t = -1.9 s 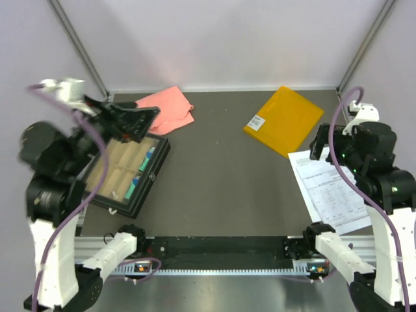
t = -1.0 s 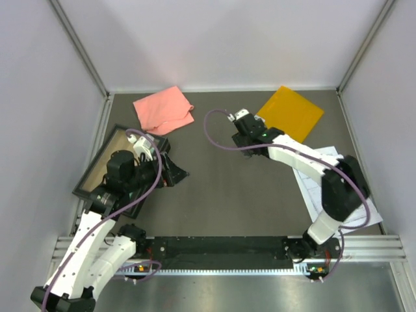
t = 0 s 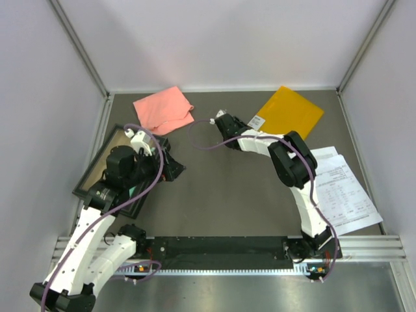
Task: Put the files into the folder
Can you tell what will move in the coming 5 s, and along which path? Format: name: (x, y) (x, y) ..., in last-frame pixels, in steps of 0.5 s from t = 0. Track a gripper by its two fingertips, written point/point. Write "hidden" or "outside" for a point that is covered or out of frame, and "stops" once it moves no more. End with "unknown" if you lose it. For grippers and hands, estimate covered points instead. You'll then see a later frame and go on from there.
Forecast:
yellow folder: (283, 121) (285, 120) (283, 123) (260, 142) (258, 172) (258, 173) (258, 173) (258, 173) (257, 173) (256, 172) (258, 169)
robot's left gripper: (167, 167)/(185, 166) (168, 167)/(186, 166) (157, 162)/(178, 161) (130, 158)/(153, 153) (143, 160)/(165, 154) (189, 168)/(208, 168) (211, 182)/(230, 185) (213, 182)/(231, 184) (217, 183)/(232, 184) (219, 185)/(234, 186) (224, 192)/(241, 194)
robot's right gripper: (248, 133)/(252, 128) (253, 130)/(255, 126) (250, 125)/(250, 125) (228, 147)/(228, 147) (223, 208)/(238, 192) (245, 194)/(266, 190) (277, 178)/(295, 189) (276, 170)/(291, 181) (273, 171)/(286, 179) (273, 170)/(284, 176) (274, 164)/(274, 164)

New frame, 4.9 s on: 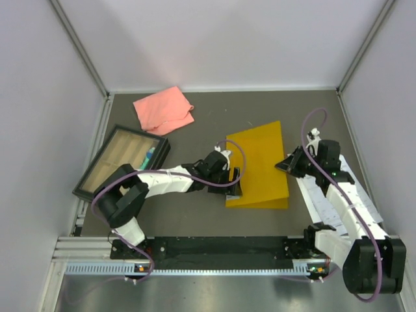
yellow folder: (257, 168) (265, 174) (242, 184) (232, 188) (231, 187) (233, 189) (232, 191) (225, 190) (223, 190) (220, 192) (217, 194)
robot's left gripper: (225, 192)/(241, 194) (199, 175)/(220, 179) (165, 166)/(188, 163) (192, 154)/(214, 147) (208, 156)/(228, 148) (214, 157)/(225, 154) (212, 155)/(212, 155) (191, 157)/(191, 157) (183, 160)/(183, 160) (176, 162)/(176, 162) (163, 172)/(163, 172)
robot's right gripper: (275, 165)/(276, 166) (271, 164)/(271, 164) (240, 177)/(240, 177) (229, 178)/(229, 178) (227, 179)/(228, 179) (226, 180)/(226, 179) (222, 185)/(244, 176) (252, 185)/(274, 183) (250, 192)/(269, 190) (261, 192)/(263, 192) (262, 193)/(264, 193)

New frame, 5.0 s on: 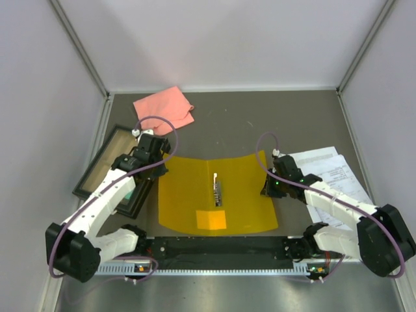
yellow folder: (217, 194) (217, 194) (218, 184) (219, 182) (220, 181) (220, 182) (217, 183) (213, 184) stops
robot's left gripper: (162, 172)/(162, 172) (164, 170)/(164, 170) (170, 156)/(170, 156) (170, 154)/(171, 154) (155, 160)/(173, 158) (182, 133)/(194, 131) (197, 175)/(208, 174) (184, 190)/(194, 189) (196, 193)/(204, 192) (199, 195)/(207, 194) (187, 172)/(205, 170)
robot's right gripper: (262, 193)/(264, 193) (262, 193)/(264, 193) (261, 182)/(263, 182) (260, 179)/(265, 179) (264, 182)/(284, 182) (233, 177)/(250, 174) (233, 187)/(249, 186) (247, 188)/(259, 189) (221, 168)/(230, 168) (216, 168)/(220, 168) (232, 165)/(246, 163)

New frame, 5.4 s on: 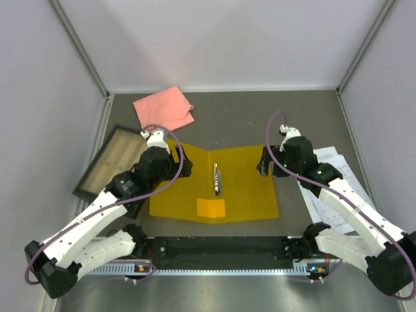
robot's left gripper: (171, 166)/(191, 163) (192, 177)/(207, 176) (205, 172)/(215, 171) (212, 170)/(220, 170) (213, 169)/(219, 169) (214, 168)/(215, 168) (214, 167)/(215, 167) (213, 164)/(218, 164) (215, 158)/(224, 158) (243, 162)/(255, 162) (273, 169)/(286, 168)
robot's right gripper: (258, 167)/(278, 165) (258, 178)/(277, 177) (260, 182)/(278, 182) (267, 180)/(285, 183) (265, 182)/(273, 183) (260, 190)/(266, 191) (256, 190)/(262, 191) (256, 189)/(261, 191) (255, 190)/(260, 191) (275, 164)/(295, 173) (304, 167)/(318, 181)

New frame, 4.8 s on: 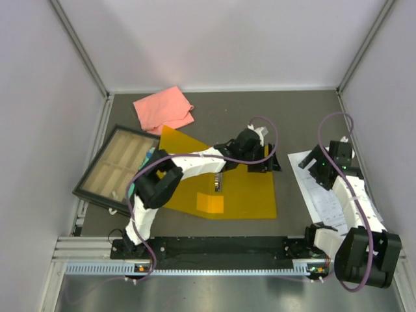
white printed paper sheets: (333, 190) (333, 190) (333, 190) (333, 190) (329, 187) (318, 182) (314, 181) (316, 181) (312, 178) (309, 176) (307, 175)
robot's left gripper: (266, 170)/(281, 169) (282, 159)/(293, 156) (284, 161)/(295, 157) (290, 162)/(300, 156) (293, 163)/(303, 157) (286, 160)/(298, 156) (286, 150)/(298, 149) (294, 189)/(305, 189) (290, 183)/(301, 183) (287, 178)/(298, 176) (287, 178)/(298, 177)
robot's right gripper: (300, 166)/(316, 180) (306, 171)/(315, 181) (307, 175)/(315, 184) (306, 177)/(314, 186) (304, 172)/(312, 180) (293, 164)/(299, 172) (296, 158)/(309, 171) (343, 172)/(356, 193) (341, 179)/(354, 200) (332, 177)/(342, 195) (328, 174)/(335, 187)

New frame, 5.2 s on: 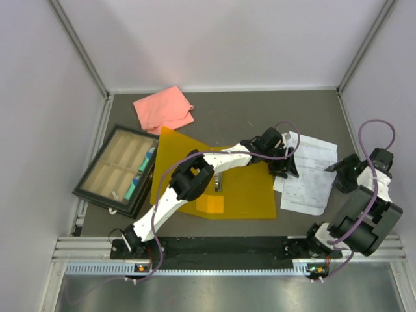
robot's left gripper: (287, 178)/(298, 176) (287, 177)/(297, 176) (287, 177)/(297, 176) (287, 178)/(298, 176) (287, 178)/(298, 177) (291, 184)/(303, 184) (289, 183)/(301, 182) (287, 180)/(298, 178) (283, 176)/(294, 174) stops
robot's right gripper: (326, 171)/(333, 184) (328, 179)/(337, 194) (330, 185)/(339, 199) (330, 187)/(337, 199) (332, 183)/(344, 201) (331, 184)/(343, 202) (331, 184)/(343, 202) (327, 179)/(338, 196) (314, 172)/(323, 187) (307, 171)/(315, 186) (305, 169)/(313, 184)

